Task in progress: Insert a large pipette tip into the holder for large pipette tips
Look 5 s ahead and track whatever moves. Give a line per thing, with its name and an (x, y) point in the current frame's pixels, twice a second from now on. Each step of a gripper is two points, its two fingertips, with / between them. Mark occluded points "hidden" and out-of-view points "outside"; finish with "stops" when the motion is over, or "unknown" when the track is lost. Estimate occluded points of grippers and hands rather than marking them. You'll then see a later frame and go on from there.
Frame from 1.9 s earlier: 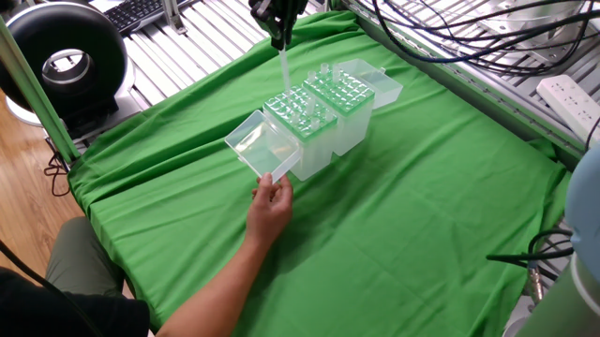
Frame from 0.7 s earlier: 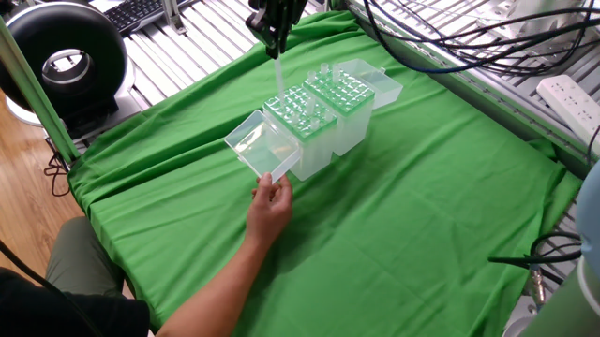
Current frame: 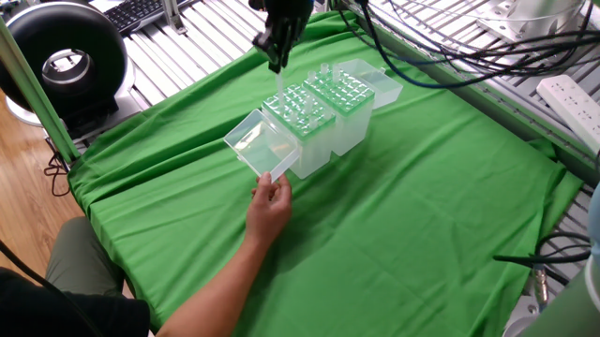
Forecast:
translucent large pipette tip: (281, 92) (285, 122) stops
gripper: (271, 72)/(279, 65) (273, 88)/(284, 79) (288, 85)/(297, 74) (302, 78)/(308, 66) (305, 79)/(311, 68) (309, 84)/(314, 74) (311, 86)/(316, 76) (310, 86)/(316, 76) (309, 87)/(315, 77) stops

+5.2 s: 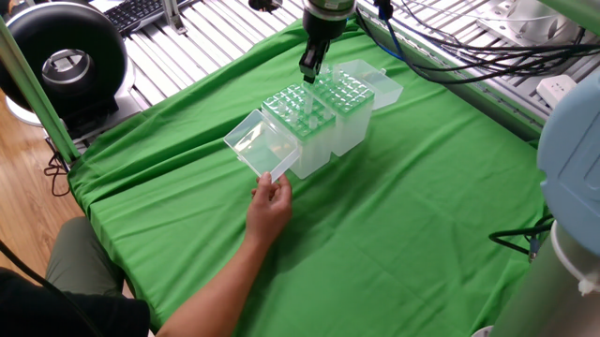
translucent large pipette tip: (312, 95) (312, 95) (312, 94) (312, 90) (314, 81) (313, 68) (308, 59) (301, 56) (292, 57) (285, 60) (285, 63)
gripper: (306, 83)/(311, 74) (306, 82)/(309, 76) (307, 78)/(311, 73) (309, 71)/(312, 66) (309, 60)/(312, 55) (304, 44)/(308, 40) (299, 34)/(302, 30) (292, 31)/(296, 27) (283, 32)/(287, 28) (275, 36)/(279, 32) (276, 40)/(280, 37)

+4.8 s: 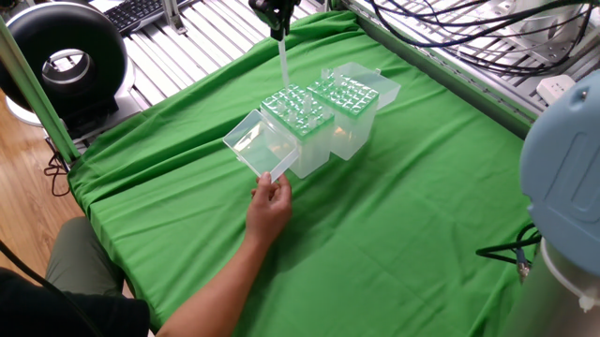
translucent large pipette tip: (284, 63) (287, 64) (288, 68) (288, 89) (291, 111) stops
gripper: (275, 39)/(279, 36) (278, 41)/(282, 37) (279, 44)/(283, 40) (278, 57)/(288, 47) (285, 64)/(294, 55) (307, 67)/(313, 58) (319, 72)/(324, 63) (321, 77)/(327, 67) stops

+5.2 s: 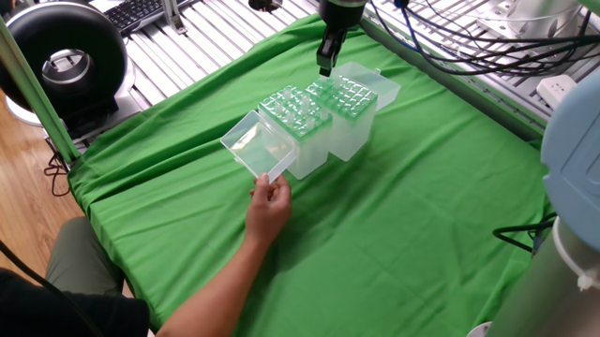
translucent large pipette tip: (323, 92) (323, 92) (323, 92) (323, 92) (323, 92) (324, 92) (325, 90) (327, 84) (329, 72) (327, 57) (320, 46)
gripper: (322, 76)/(327, 66) (319, 77)/(324, 67) (317, 78)/(322, 68) (316, 80)/(321, 71) (317, 81)/(322, 73) (318, 78)/(321, 73) (319, 73)/(322, 69) (322, 64)/(325, 60) (324, 51)/(327, 47) (321, 34)/(324, 30) (312, 18)/(315, 14)

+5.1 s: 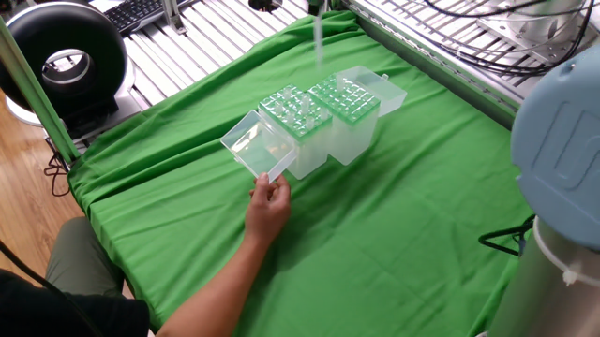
translucent large pipette tip: (319, 43) (300, 44) (282, 46) (265, 52) (262, 58) (264, 62) (266, 66) (265, 71) (264, 76) (267, 99) (268, 112)
gripper: (310, 15)/(313, 11) (290, 11)/(293, 7) (275, 18)/(279, 14) (257, 24)/(262, 20) (252, 32)/(257, 28) (256, 37)/(261, 33) (258, 41)/(263, 37) (257, 45)/(262, 41) (255, 52)/(260, 48) (251, 68)/(262, 58) (256, 74)/(265, 65)

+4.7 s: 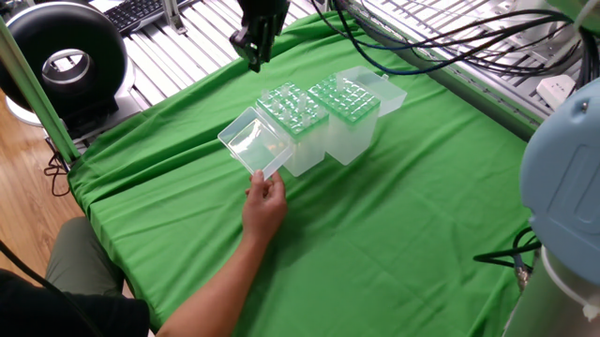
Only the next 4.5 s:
gripper: (251, 71)/(262, 61) (260, 74)/(269, 64) (298, 68)/(305, 58) (332, 73)/(337, 63) (342, 80)/(348, 70) (338, 83)/(347, 73) (335, 86)/(345, 76) (335, 89)/(345, 80) (332, 91)/(342, 81) (331, 91)/(340, 82)

